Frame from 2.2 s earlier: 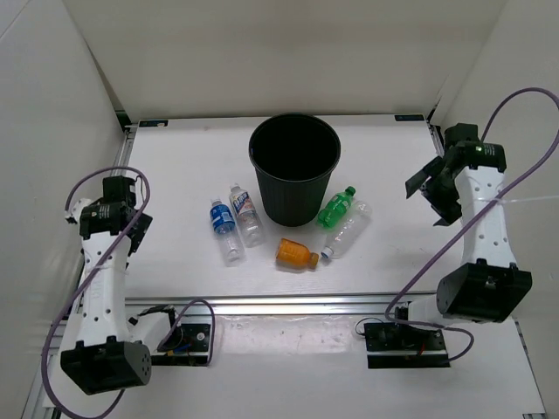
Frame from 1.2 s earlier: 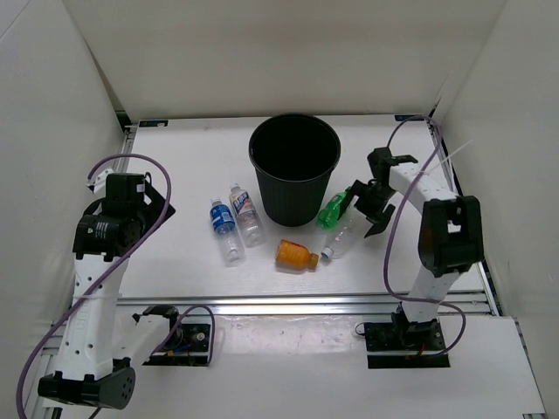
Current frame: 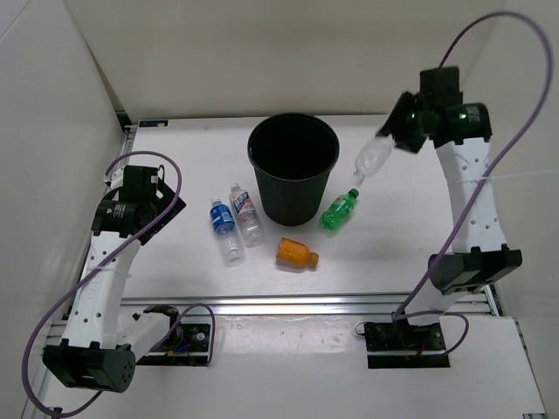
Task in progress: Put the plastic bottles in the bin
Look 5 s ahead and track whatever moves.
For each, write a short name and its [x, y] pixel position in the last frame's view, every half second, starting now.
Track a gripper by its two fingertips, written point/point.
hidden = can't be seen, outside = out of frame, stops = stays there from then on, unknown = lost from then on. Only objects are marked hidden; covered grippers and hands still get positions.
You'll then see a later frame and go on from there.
clear unlabeled bottle: [372, 158] [318, 137] [290, 161] [275, 165] [274, 162] [273, 166] [273, 168] [273, 167] hidden hidden hidden
green bottle: [339, 210] [339, 210] [339, 210] [339, 210] [334, 210] [336, 217] [360, 184] [365, 126] hidden hidden hidden
clear bottle with blue label: [226, 231] [226, 231] [226, 231] [226, 231] [226, 231] [226, 231] [226, 231] [226, 231] [226, 231] [226, 231] [215, 202]
robot's left gripper: [153, 230]/[178, 208] [162, 224]/[186, 202] [170, 219]/[193, 198] [171, 215]/[196, 197] [180, 218]/[204, 201] [181, 218]/[205, 201] [184, 224]/[208, 206] [188, 224]/[212, 207] [192, 223]/[216, 206] [208, 227]/[232, 214] [216, 232]/[229, 225]
robot's right gripper: [378, 135]/[394, 145] [317, 111]/[334, 115] [344, 100]/[373, 115] [345, 169]/[363, 187] [335, 185]/[354, 201] [339, 206]/[346, 211] [363, 180]/[372, 185] [387, 92]/[397, 100] [315, 97]/[344, 109] [340, 93]/[369, 107] [342, 98]/[372, 112]

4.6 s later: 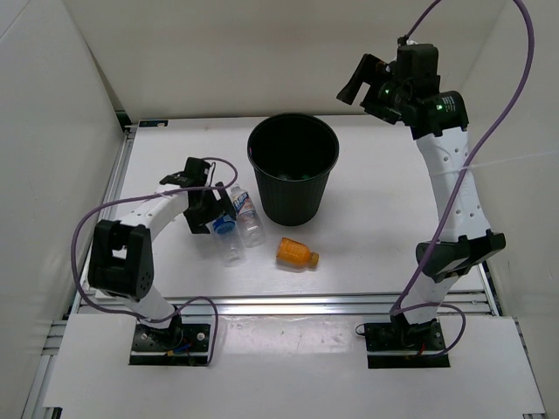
clear bottle with blue label: [226, 231] [212, 193] [211, 84] [287, 132] [300, 151] [300, 164] [296, 171] stops
clear bottle with white, blue and orange label: [246, 216] [246, 216] [246, 216] [246, 216] [246, 216] [246, 216] [245, 218] [220, 200] [254, 139] [295, 146] [287, 150]
robot's left gripper: [209, 231]/[233, 219] [211, 227]/[225, 221] [209, 87]/[223, 78] [275, 138]/[301, 132] [198, 168]/[224, 155] [221, 221]/[243, 208] [234, 216]/[255, 205] [218, 224]/[234, 212] [239, 97]/[255, 85] [282, 137]/[304, 125] [184, 189]/[208, 170]
robot's right gripper: [340, 95]/[369, 109] [345, 99]/[375, 113] [349, 103]/[380, 117] [362, 108]/[394, 122] [366, 109]/[399, 123] [363, 115]/[396, 128] [373, 124]/[408, 137] [376, 130]/[411, 143] [368, 131]/[401, 143] [374, 134]/[408, 147] [347, 180]/[378, 187]

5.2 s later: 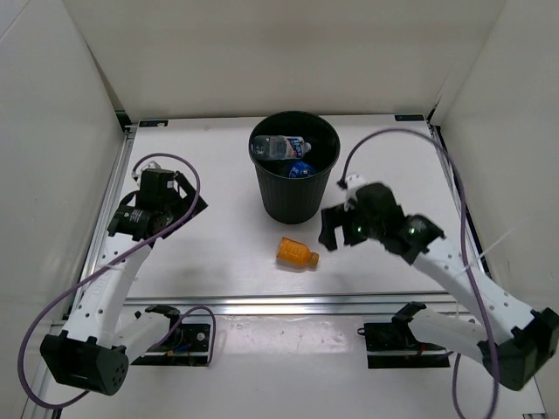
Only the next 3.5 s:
orange bottle: [296, 254] [296, 254] [296, 254] [288, 249] [281, 211] [288, 119] [281, 148] [276, 166]
robot's left gripper: [179, 223]/[204, 204] [172, 235]/[198, 217] [171, 253]/[198, 235] [170, 257]/[197, 239] [168, 253]/[194, 235] [168, 251]/[195, 234] [161, 247]/[188, 229] [123, 241]/[145, 215]
robot's right gripper: [321, 237]/[348, 227] [301, 258]/[321, 237] [290, 260]/[305, 241] [284, 260]/[296, 246] [271, 202]/[289, 187] [280, 132]/[304, 124] [328, 118]/[364, 118] [347, 166]/[375, 173]

